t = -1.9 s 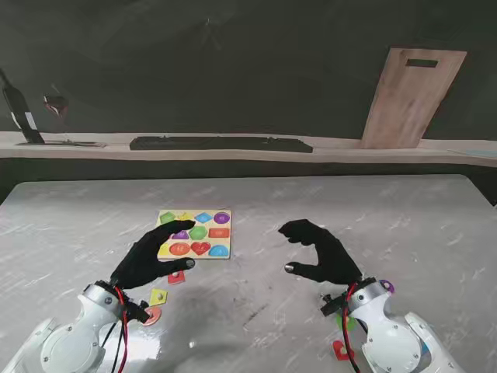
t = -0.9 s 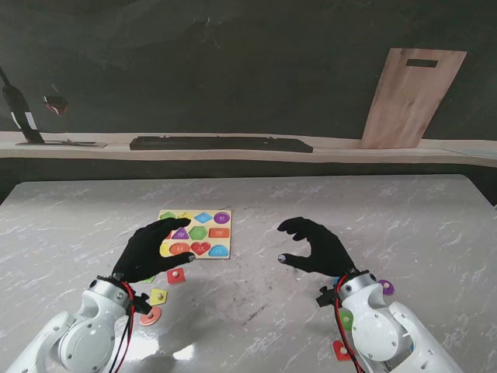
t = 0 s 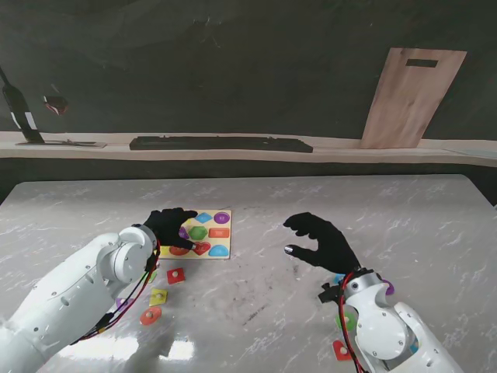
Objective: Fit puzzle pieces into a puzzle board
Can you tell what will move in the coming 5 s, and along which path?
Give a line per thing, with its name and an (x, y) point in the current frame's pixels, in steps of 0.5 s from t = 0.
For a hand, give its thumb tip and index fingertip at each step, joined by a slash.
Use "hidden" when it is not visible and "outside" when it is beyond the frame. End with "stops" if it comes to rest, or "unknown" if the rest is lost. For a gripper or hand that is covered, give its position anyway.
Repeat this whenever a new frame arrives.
wooden shape puzzle board: (193, 234) (193, 234) (193, 234) (197, 236) (228, 253) (243, 267) stops
left hand: (194, 247)/(196, 214) (202, 250)/(205, 218) (203, 247)/(206, 220) (213, 249)/(220, 221) (246, 267)/(252, 240) (267, 281)/(274, 255) (249, 260)/(257, 232) (217, 268)/(224, 245) (207, 270)/(216, 249) (210, 268)/(218, 247) (212, 266)/(221, 248)
right hand: (287, 249)/(285, 225) (288, 249)/(287, 225) (289, 248)/(287, 225) (290, 245)/(288, 225) (290, 245)/(288, 225) (290, 245)/(288, 225) (280, 254)/(281, 232) (277, 277)/(278, 253) (277, 292)/(276, 271) (271, 296)/(270, 276) (270, 292)/(266, 273)

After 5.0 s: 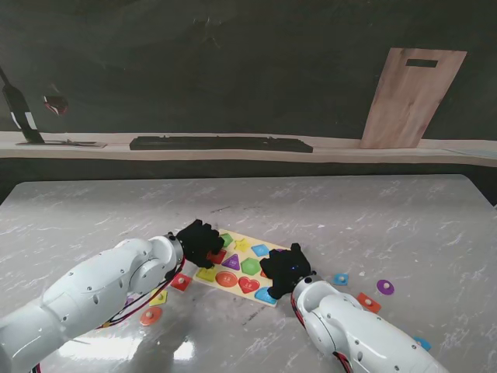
left hand: (212, 266)/(221, 248) (210, 277)/(220, 256) (214, 284)/(221, 262) (214, 291)/(223, 269) (211, 293)/(221, 271) (211, 293)/(221, 271) (217, 289)/(224, 268) (222, 278)/(227, 256) (222, 266)/(220, 237) (218, 252)/(209, 225) (215, 252)/(205, 225)
right hand: (270, 292)/(266, 273) (271, 283)/(267, 260) (274, 277)/(270, 253) (276, 282)/(270, 260) (276, 288)/(269, 265) (276, 291)/(270, 267) (275, 289)/(271, 268) (273, 283)/(273, 267) (274, 271)/(275, 248) (298, 286)/(297, 262) (328, 321)/(327, 303)

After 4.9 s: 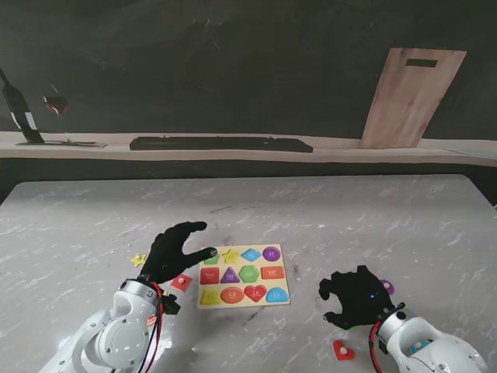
red heart piece: (342, 351) (342, 351) (342, 351) (342, 351) (344, 350) (343, 349) (317, 322) (286, 300) (262, 286) (256, 286) (254, 291)
right hand: (325, 316)/(324, 297) (338, 341)/(339, 326) (340, 352)/(342, 338) (340, 353)/(341, 340) (342, 353)/(341, 341) (344, 352)/(340, 339) (318, 325)/(313, 313) (288, 303)/(283, 291) (263, 288)/(258, 277) (257, 287)/(252, 276) (256, 290)/(250, 280)

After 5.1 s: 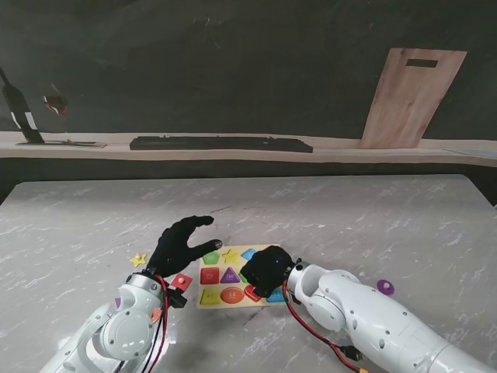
right hand: (256, 291)/(250, 281) (256, 295)/(251, 284) (255, 298)/(253, 284) (254, 287)/(259, 270) (286, 292)/(287, 275) (331, 312)/(330, 298) (346, 321)/(344, 307) (347, 324)/(344, 310) (346, 323)/(343, 311) stops

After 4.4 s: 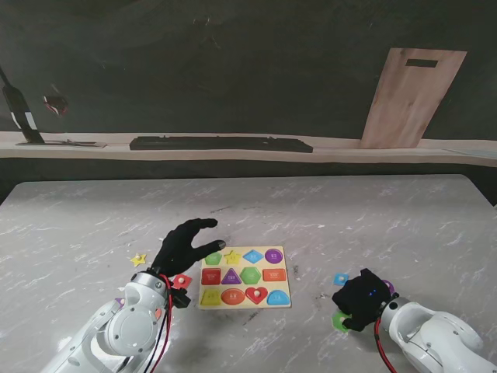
green hexagon piece: (342, 321) (342, 320) (342, 320) (342, 319) (337, 315) (289, 285) (258, 275) (251, 274) stops
right hand: (345, 323)/(344, 311) (343, 322)/(342, 311) (342, 321)/(341, 310) (342, 321)/(339, 311) (337, 315)/(334, 305) (290, 285)/(286, 276) (261, 273)/(257, 264) (254, 272)/(248, 262) (252, 274)/(247, 265) stops

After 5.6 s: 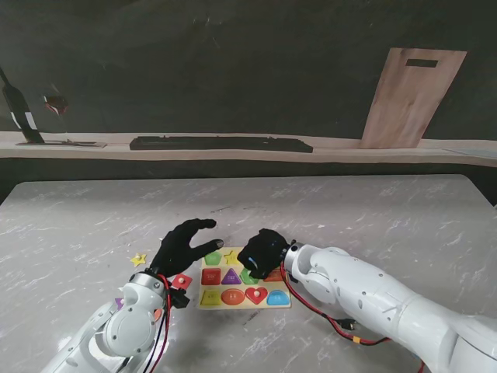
right hand: (252, 275)/(248, 267) (253, 276)/(248, 267) (253, 276)/(248, 268) (251, 277)/(248, 266) (246, 275)/(248, 264) (246, 266)/(253, 254) (260, 261)/(262, 246) (318, 267)/(304, 255) (344, 277)/(330, 261) (349, 282)/(337, 271) (347, 281)/(337, 274)

